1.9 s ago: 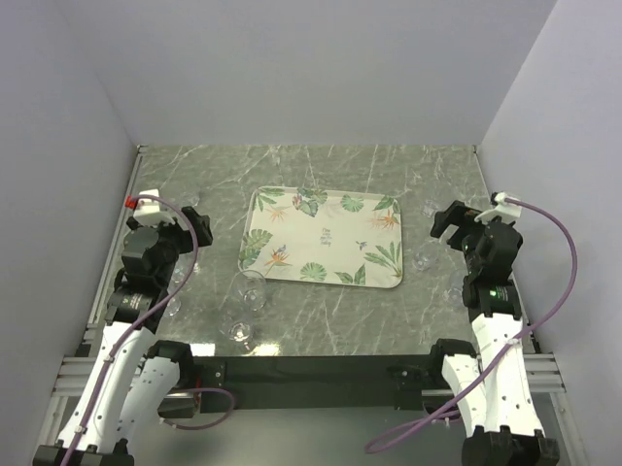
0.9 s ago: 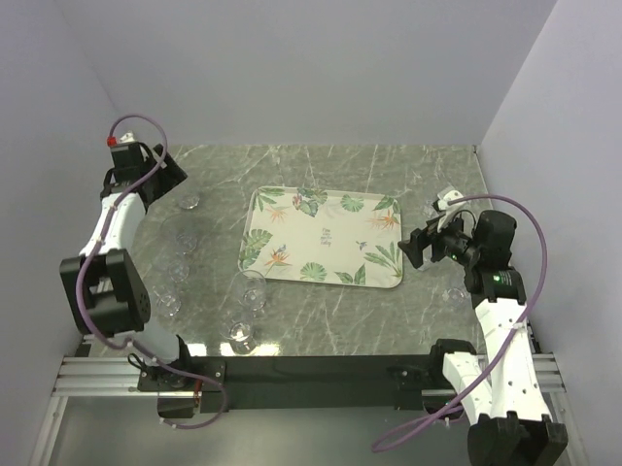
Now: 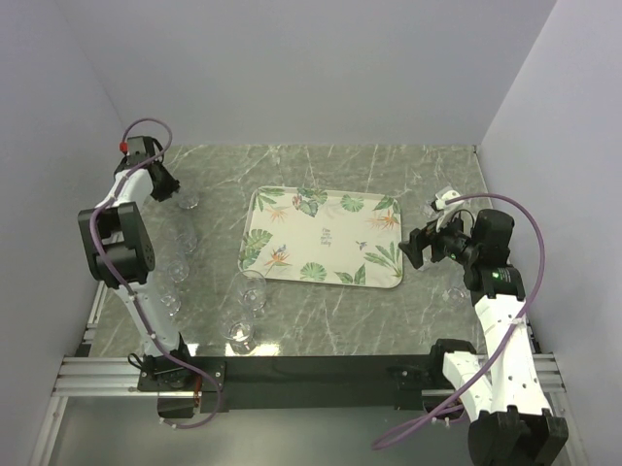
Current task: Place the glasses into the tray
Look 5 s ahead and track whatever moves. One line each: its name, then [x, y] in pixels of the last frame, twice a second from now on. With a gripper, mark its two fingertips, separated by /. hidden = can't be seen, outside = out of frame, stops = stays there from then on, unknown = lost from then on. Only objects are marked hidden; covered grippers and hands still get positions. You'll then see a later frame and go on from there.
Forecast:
clear glass: [188, 197] [200, 198] [237, 196] [263, 198] stops
robot's left gripper: [171, 195]/[176, 191] [177, 192]/[178, 192] [225, 181]/[225, 181] [250, 190]/[250, 190] [252, 190]/[256, 189] [237, 182]/[264, 177] [208, 199]/[239, 197] [186, 216]/[221, 214] [165, 218]/[202, 211] [160, 220]/[197, 211] [159, 220]/[197, 211]
robot's right gripper: [400, 243]/[426, 224] [401, 243]/[427, 225] [402, 243]/[428, 225] [402, 243]/[428, 225] [402, 243]/[428, 225] [400, 245]/[425, 226] [362, 268]/[373, 238] [304, 276]/[308, 247] [277, 270]/[288, 241] [256, 289]/[273, 265] [257, 281]/[268, 268]

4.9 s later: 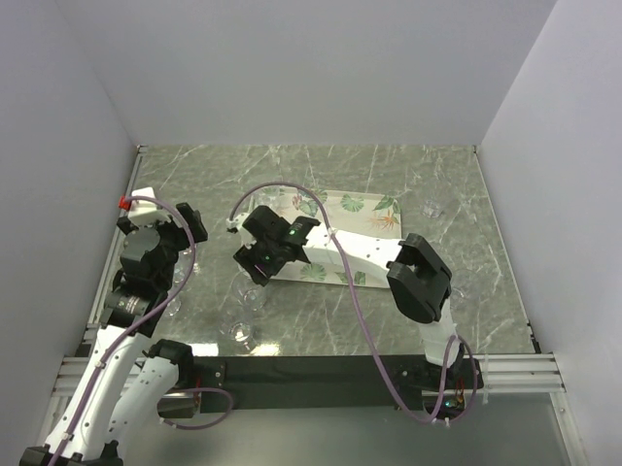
large clear glass: [250, 290] [256, 290] [274, 246] [292, 202] stops
robot's left gripper: [159, 220]/[197, 211] [158, 219]/[196, 211] [158, 220]/[195, 211] [158, 220]/[195, 212] [157, 221]/[195, 212] [156, 220]/[194, 211] [156, 219]/[194, 210] [157, 220]/[195, 211] [157, 221]/[194, 211] [167, 226]/[200, 214] [175, 217]/[198, 206]
robot's right gripper: [255, 282]/[268, 267] [265, 272]/[265, 272] [279, 234]/[279, 234] [309, 185]/[309, 185] [305, 188]/[305, 188] [306, 188]/[307, 188] [303, 186]/[314, 182] [328, 178]/[340, 169] [376, 214]/[387, 202] [397, 237]/[408, 229] [400, 235]/[411, 226]

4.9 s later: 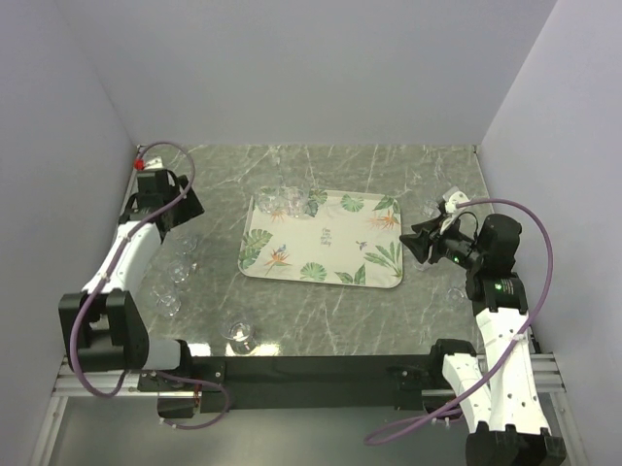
clear glass: [183, 236] [183, 236] [196, 231] [214, 225] [247, 222] [261, 221] stops
robot's left gripper: [174, 219]/[199, 207] [186, 228]/[202, 221] [197, 225]/[198, 225] [224, 215]/[225, 215] [259, 213]/[260, 213] [275, 214]/[276, 214] [265, 212]/[292, 214] [228, 209]/[263, 212] [203, 220]/[240, 223] stops
robot's right gripper: [400, 235]/[411, 226] [400, 235]/[411, 226] [403, 234]/[414, 225] [404, 233]/[416, 225] [405, 233]/[416, 225] [405, 233]/[416, 225] [407, 233]/[419, 225] [412, 235]/[424, 227] [425, 247]/[438, 244] [429, 250]/[442, 247] [435, 249]/[435, 249]

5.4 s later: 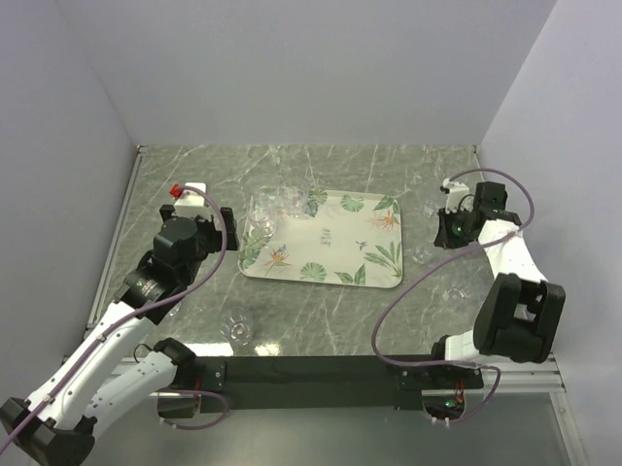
clear glass: [425, 251] [400, 215] [357, 199] [331, 196] [327, 199] stops
robot's left gripper: [197, 219]/[234, 221] [194, 219]/[232, 220] [190, 220]/[229, 220] [188, 220]/[227, 220] [188, 220]/[227, 220] [187, 220]/[226, 219] [189, 220]/[227, 219] [210, 238]/[242, 234] [225, 275]/[252, 264] [233, 296]/[259, 284] [235, 313]/[261, 302]
robot's right gripper: [437, 243]/[437, 243] [419, 204]/[419, 204] [362, 189]/[362, 189] [336, 186]/[336, 186] [333, 193]/[333, 193] [330, 193]/[338, 190] [344, 197]/[360, 185] [376, 242]/[391, 227] [387, 250]/[401, 236] stops

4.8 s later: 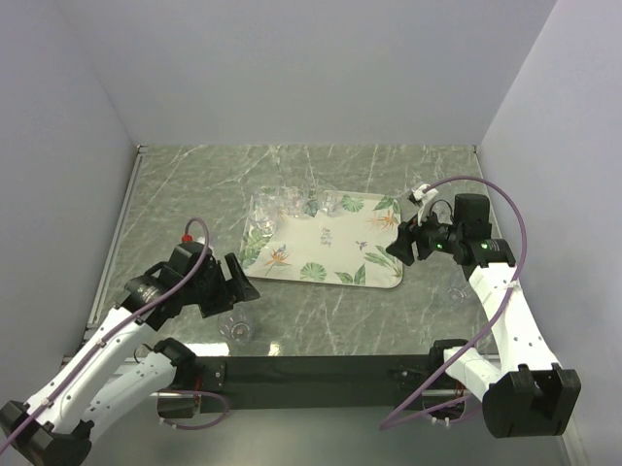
large clear glass: [237, 325] [237, 325] [241, 325] [249, 291] [258, 256] [261, 251] stops
robot's left gripper: [233, 306]/[258, 295] [241, 322]/[266, 315] [255, 322]/[256, 322] [267, 286]/[268, 286] [267, 242]/[268, 242] [271, 245]/[271, 245] [270, 245]/[279, 246] [254, 222]/[282, 225] [215, 232]/[252, 236] [197, 229]/[235, 229] [191, 228]/[230, 226]
robot's right gripper: [387, 248]/[401, 235] [387, 248]/[402, 235] [387, 248]/[402, 235] [389, 247]/[404, 234] [390, 246]/[405, 234] [391, 246]/[406, 234] [393, 246]/[408, 234] [400, 243]/[416, 232] [404, 242]/[422, 232] [419, 220]/[440, 215] [428, 194]/[449, 195]

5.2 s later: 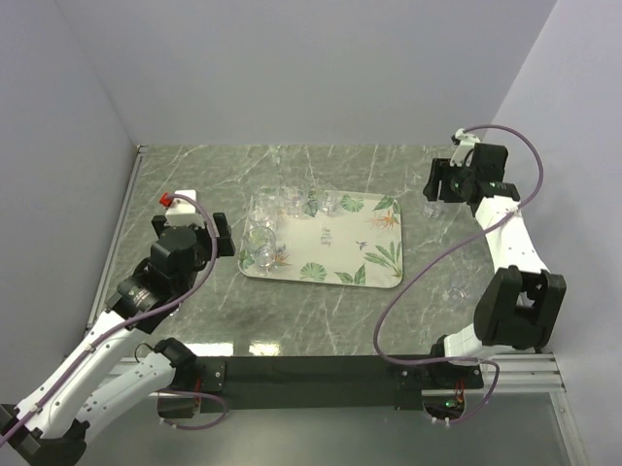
clear glass: [433, 206] [433, 206] [433, 206] [409, 209] [380, 212] [361, 212] stops
robot's left gripper: [190, 228]/[229, 226] [191, 227]/[229, 225] [191, 228]/[230, 226] [191, 228]/[229, 225] [191, 227]/[229, 225] [190, 227]/[228, 225] [190, 228]/[228, 225] [190, 228]/[228, 226] [188, 228]/[226, 225] [187, 231]/[224, 226] [184, 247]/[219, 234]
robot's right gripper: [424, 191]/[445, 191] [419, 194]/[437, 193] [423, 198]/[426, 198] [427, 197]/[427, 197] [375, 200]/[375, 200] [355, 206]/[355, 206] [349, 208]/[350, 207] [346, 204]/[354, 196] [359, 200]/[369, 187] [386, 241]/[402, 224] [391, 248]/[408, 232]

